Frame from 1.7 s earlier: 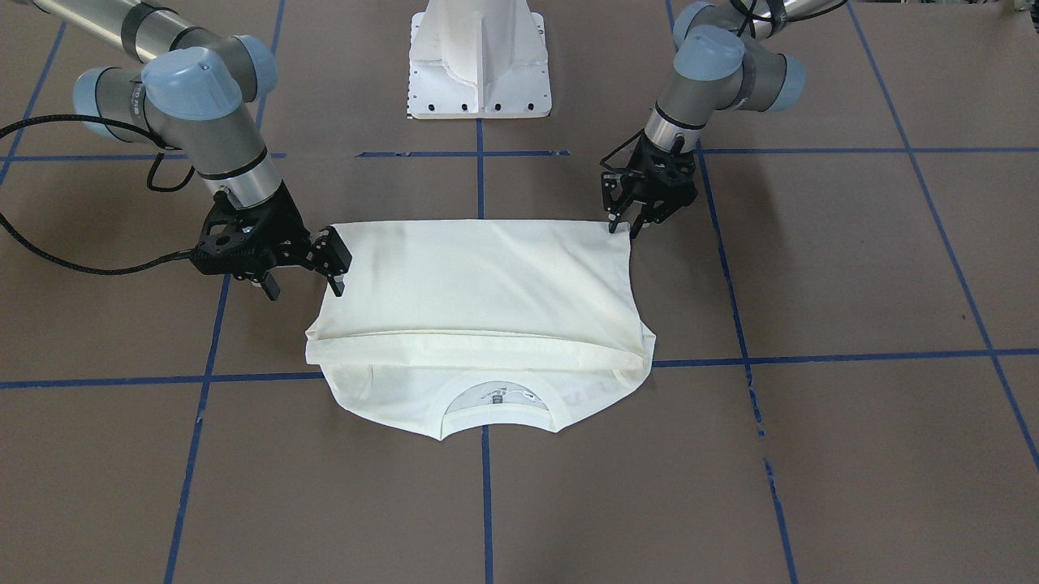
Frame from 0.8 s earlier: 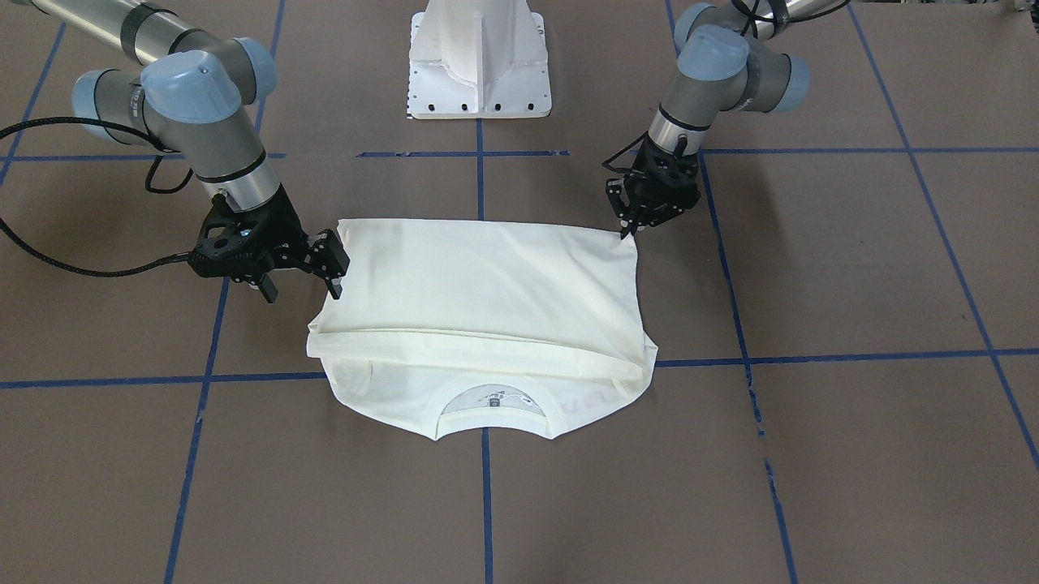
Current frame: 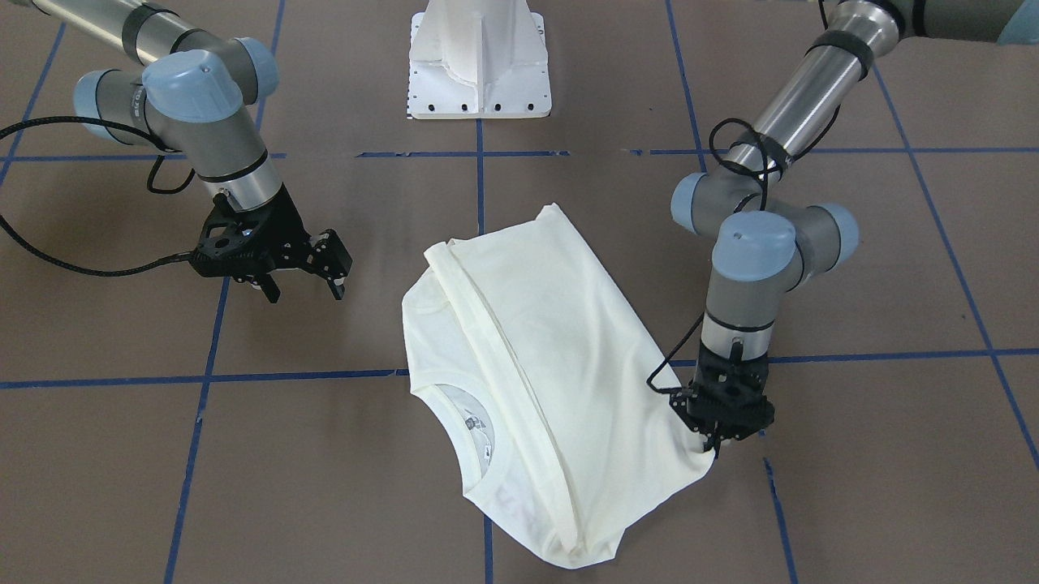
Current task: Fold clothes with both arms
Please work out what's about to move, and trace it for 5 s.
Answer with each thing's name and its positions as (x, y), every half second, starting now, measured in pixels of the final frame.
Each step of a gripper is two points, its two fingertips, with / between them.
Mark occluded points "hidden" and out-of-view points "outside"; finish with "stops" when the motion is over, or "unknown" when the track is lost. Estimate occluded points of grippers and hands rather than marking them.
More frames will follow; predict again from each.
white T-shirt: (544, 386) (551, 396) (557, 405) (564, 414) (565, 415) (565, 415) (551, 401) (512, 361) (473, 322) (464, 314) (463, 313)
robot's left gripper: (714, 451)/(712, 451) (736, 515)/(713, 511) (764, 475)/(697, 455) (763, 468)/(696, 447) (762, 465)/(695, 445) (764, 464)/(697, 443) (764, 463)/(697, 443) (760, 463)/(694, 442) (760, 453)/(694, 431) stops
robot's right gripper: (339, 296)/(280, 299) (355, 298)/(296, 301) (432, 336)/(382, 326) (460, 321)/(423, 308) (452, 313)/(422, 302) (451, 309)/(427, 301) (439, 305)/(435, 303) (416, 241)/(415, 240) (378, 195)/(377, 195) (375, 186)/(351, 184) (405, 162)/(352, 168)

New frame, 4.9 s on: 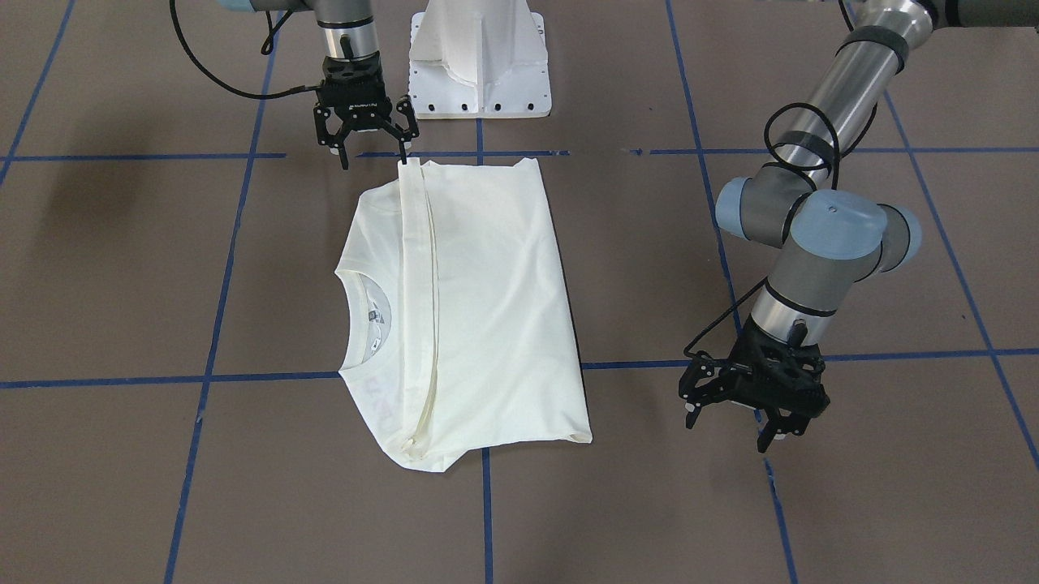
robot's left gripper: (757, 448)/(691, 426) (756, 447)/(690, 425) (755, 445)/(690, 423) (756, 444)/(691, 422) (757, 443)/(693, 421) (758, 443)/(693, 421) (753, 441)/(689, 419) (751, 440)/(687, 418) (749, 439)/(685, 417) (731, 426)/(668, 405) (667, 322)/(614, 304)
robot's right gripper: (402, 165)/(349, 169) (417, 160)/(366, 169) (427, 169)/(386, 176) (424, 168)/(394, 173) (420, 167)/(402, 171) (415, 167)/(413, 168) (400, 169)/(399, 169) (370, 174)/(369, 174) (382, 166)/(356, 169) (394, 160)/(340, 168) (355, 160)/(309, 170)

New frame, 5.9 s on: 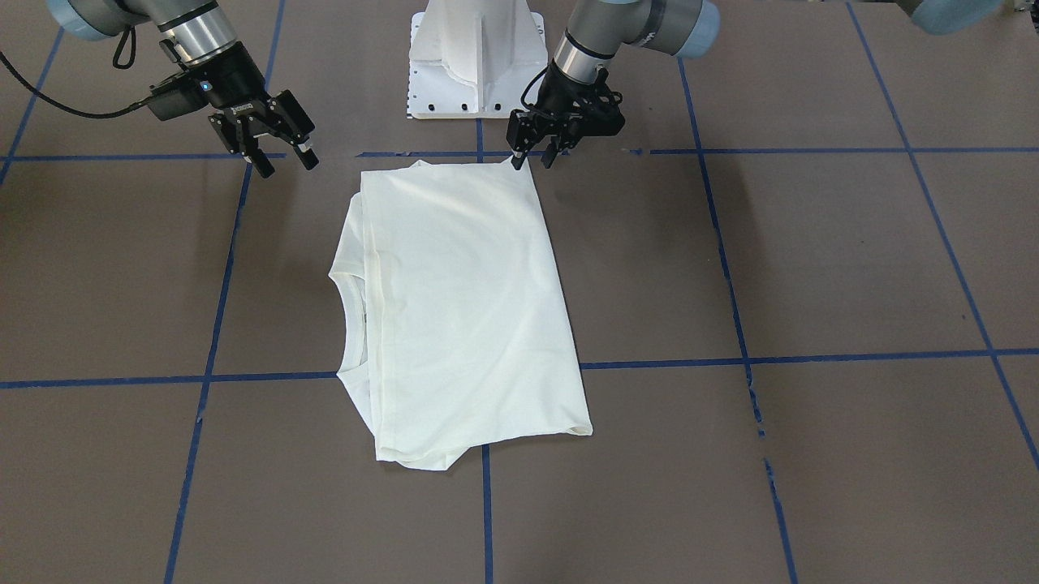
robot's left gripper: (546, 168)/(515, 169) (537, 161)/(513, 164) (534, 162)/(510, 165) (532, 166)/(508, 169) (531, 167)/(508, 170) (526, 164)/(508, 167) (520, 166)/(514, 167) (517, 165)/(515, 166) (516, 164)/(514, 164) (512, 158)/(510, 158) (511, 157)/(509, 157)
robot's right gripper: (313, 169)/(272, 176) (312, 172)/(271, 179) (311, 174)/(270, 180) (310, 176)/(269, 182) (309, 177)/(268, 182) (308, 179)/(267, 184) (308, 179)/(268, 185) (315, 184)/(279, 185) (359, 194)/(324, 184) (375, 195)/(336, 183) (377, 199)/(339, 186)

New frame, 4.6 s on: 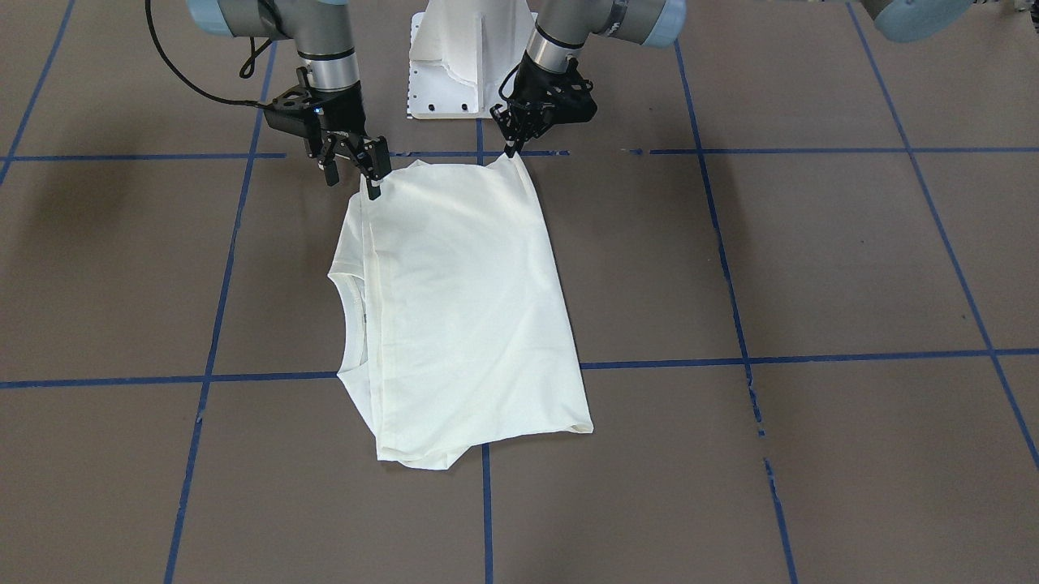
white T-shirt: (459, 311) (459, 311) (459, 311) (459, 311) (460, 306) (462, 290) (464, 275) (465, 243) (460, 172) (464, 203) (467, 231)
robot's left gripper: (511, 157)/(509, 157) (511, 157)/(509, 157) (512, 156)/(509, 157) (513, 157)/(510, 157) (512, 156)/(509, 156) (510, 155)/(508, 155) (509, 141)/(507, 141) (513, 72)/(511, 72) (530, 30)/(528, 30) (533, 93)/(531, 93) (537, 169)/(534, 169)
robot's right gripper: (374, 198)/(336, 185) (381, 201)/(343, 189) (382, 208)/(344, 195) (380, 207)/(346, 196) (375, 207)/(356, 201) (368, 205)/(367, 204) (371, 199)/(370, 199) (382, 122)/(381, 122) (375, 60)/(374, 60) (380, 126)/(379, 126) (379, 204)/(378, 204)

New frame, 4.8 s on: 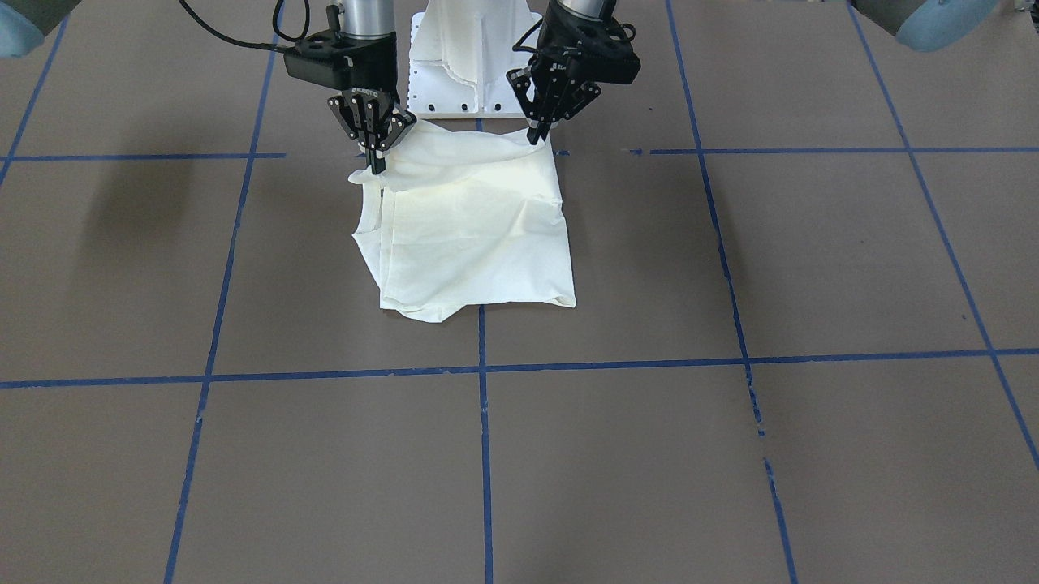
white T-shirt: (466, 221) (467, 247) (466, 256) (464, 261) (464, 261) (464, 261) (463, 261) (455, 268) (447, 276) (440, 282) (440, 282)
robot's left gripper: (536, 141)/(533, 141) (537, 196)/(534, 196) (536, 233)/(533, 233) (541, 239)/(530, 239) (591, 245)/(535, 235) (601, 249)/(542, 236) (601, 248)/(542, 236) (600, 248)/(542, 235) (587, 254)/(530, 237) (552, 252)/(505, 222) (521, 218)/(480, 185)
robot's right gripper: (378, 170)/(376, 169) (377, 246)/(376, 245) (378, 280)/(376, 279) (389, 299)/(377, 295) (431, 282)/(376, 274) (454, 247)/(398, 248) (437, 266)/(381, 268) (379, 345)/(319, 343) (373, 372)/(310, 374) stops

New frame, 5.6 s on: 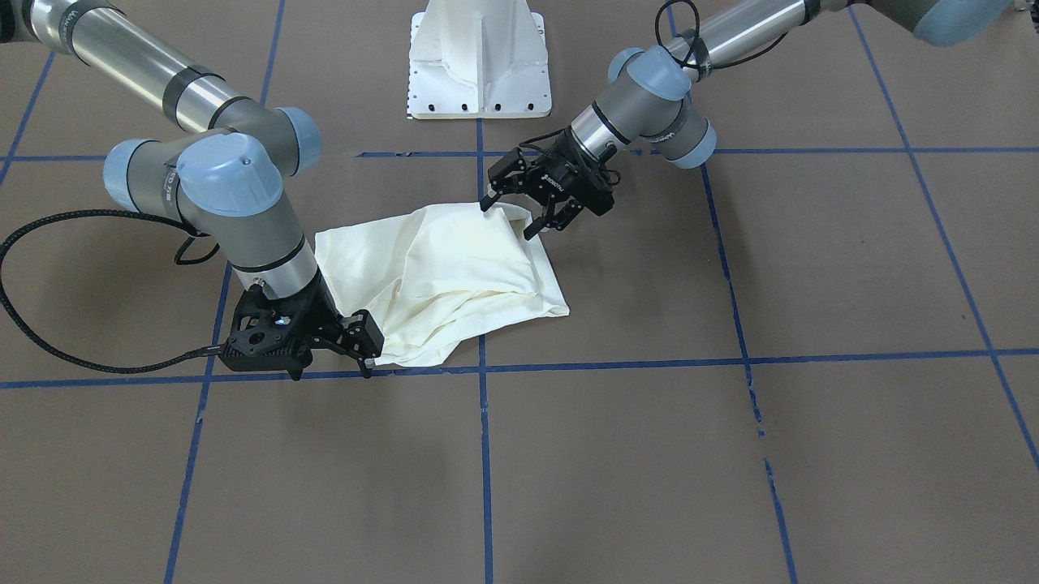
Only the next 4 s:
robot's left gripper: (522, 237)/(482, 210) (506, 218)/(468, 193) (490, 190)/(456, 160) (493, 171)/(461, 139) (502, 166)/(471, 131) (525, 209)/(491, 185) (539, 257)/(505, 244) (542, 271)/(508, 262) (529, 272)/(514, 268)

